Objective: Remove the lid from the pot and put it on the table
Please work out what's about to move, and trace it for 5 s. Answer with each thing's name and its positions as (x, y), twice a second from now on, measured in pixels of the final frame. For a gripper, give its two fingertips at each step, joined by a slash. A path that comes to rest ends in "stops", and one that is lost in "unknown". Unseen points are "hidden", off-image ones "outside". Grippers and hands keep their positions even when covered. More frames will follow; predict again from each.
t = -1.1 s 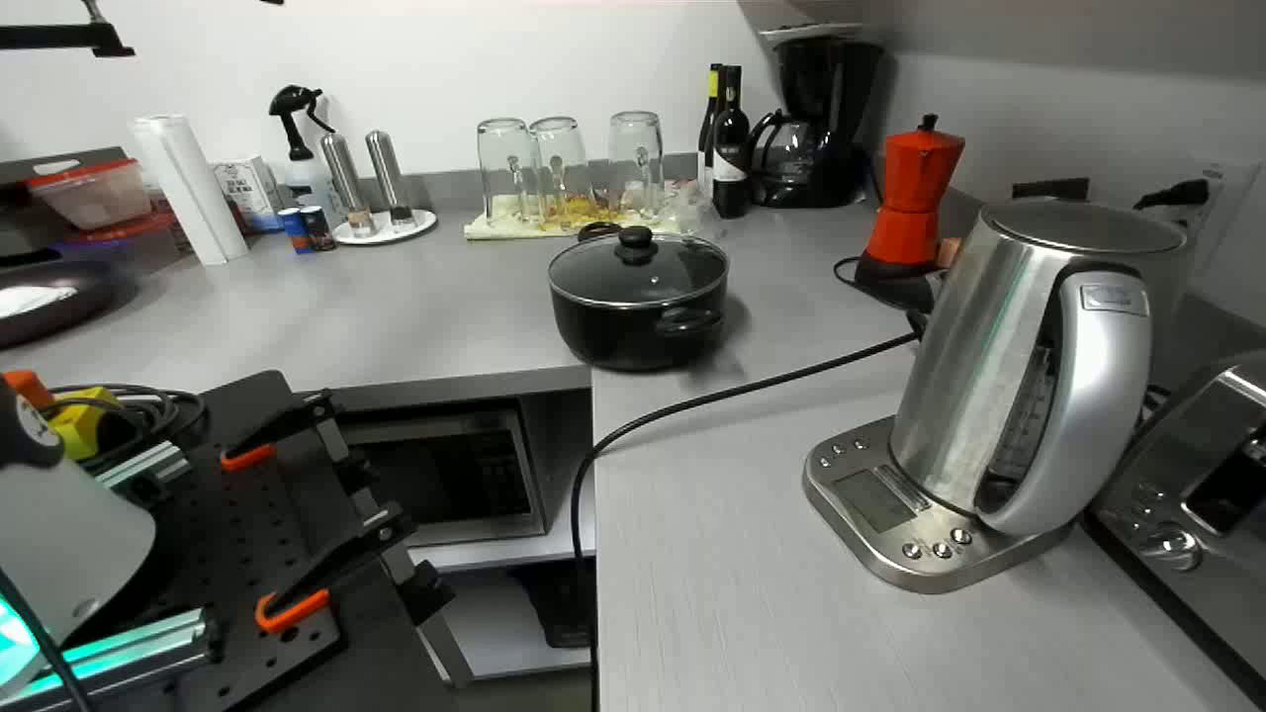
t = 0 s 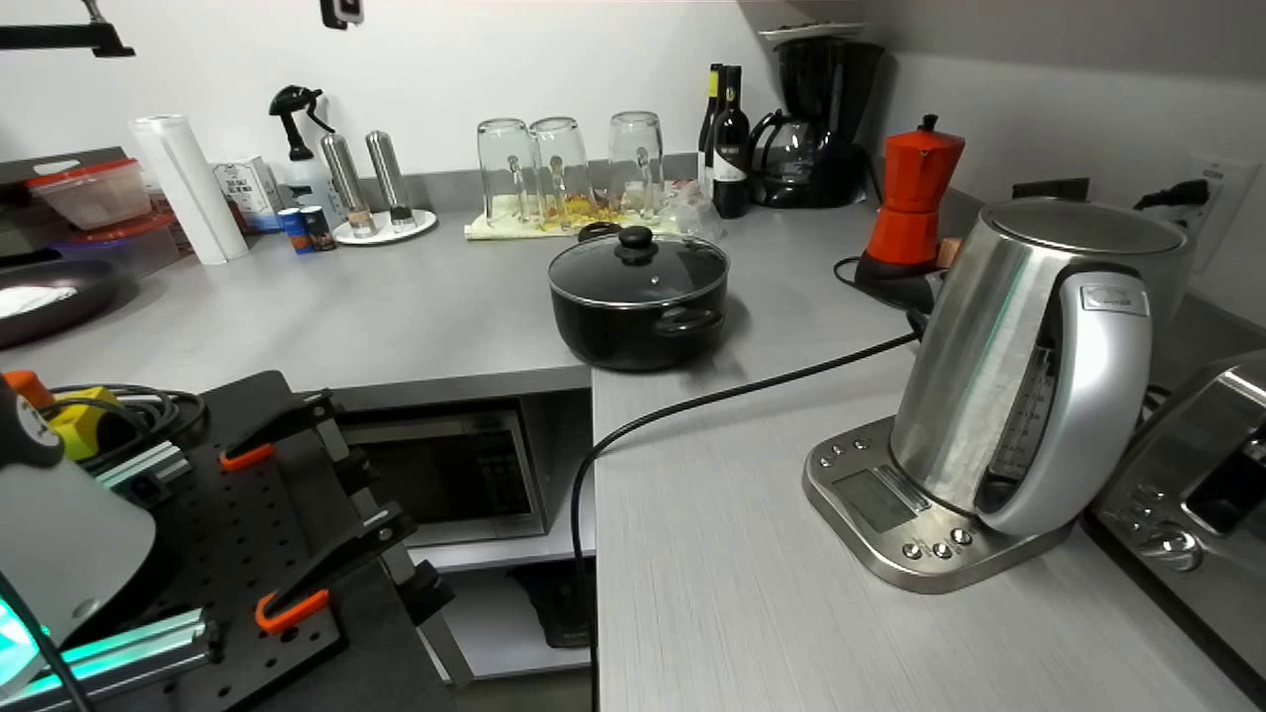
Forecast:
glass pot lid with black knob: (637, 267) (637, 267) (637, 267) (637, 267) (637, 267) (637, 267) (637, 267) (637, 267) (571, 251) (500, 233) (429, 216)
gripper: (354, 24)/(341, 32) (460, 104)/(439, 104) (545, 154)/(514, 147) (601, 193)/(565, 181) (632, 219)/(595, 205) (648, 244)/(611, 229) (652, 252)/(623, 240) (646, 249)/(626, 241) (615, 201)/(593, 196) (527, 166)/(503, 164) (450, 193)/(423, 195)

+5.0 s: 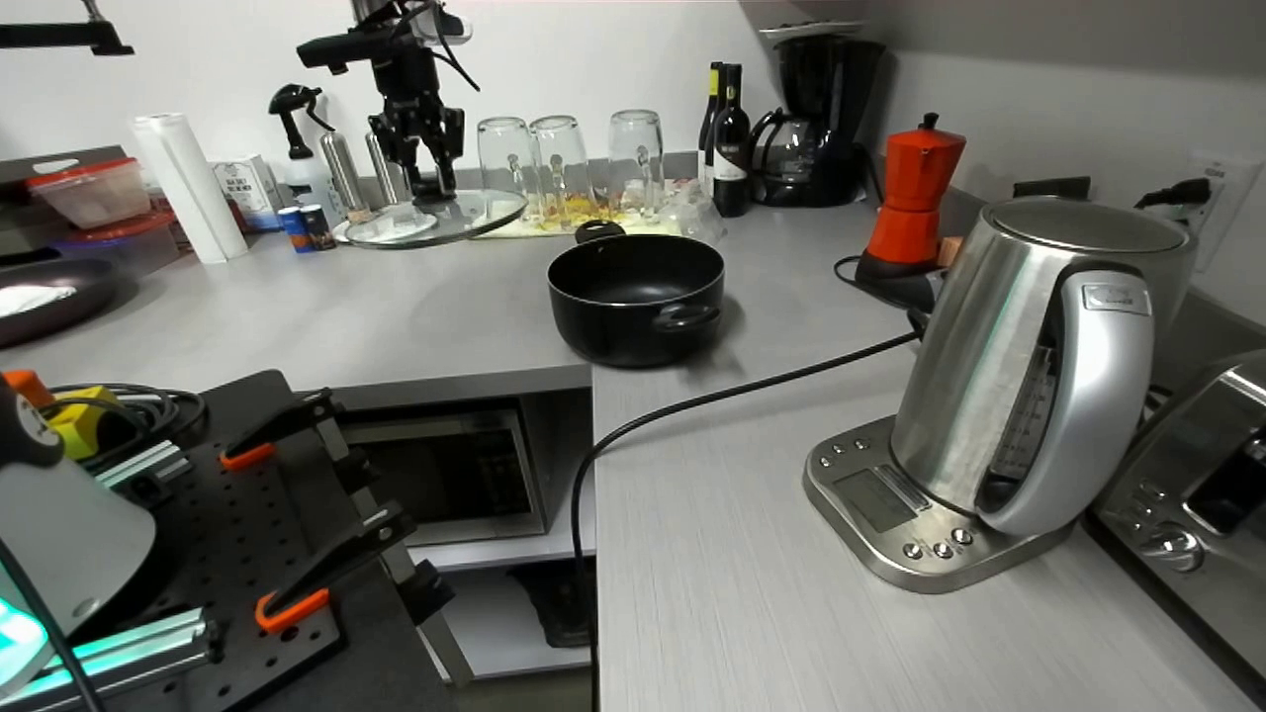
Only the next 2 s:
glass pot lid with black knob: (429, 216) (439, 267) (464, 301) (478, 309) (481, 311)
gripper: (450, 193)/(423, 195) (453, 247)/(424, 250) (479, 283)/(451, 285) (493, 289)/(465, 290) (501, 284)/(464, 285)

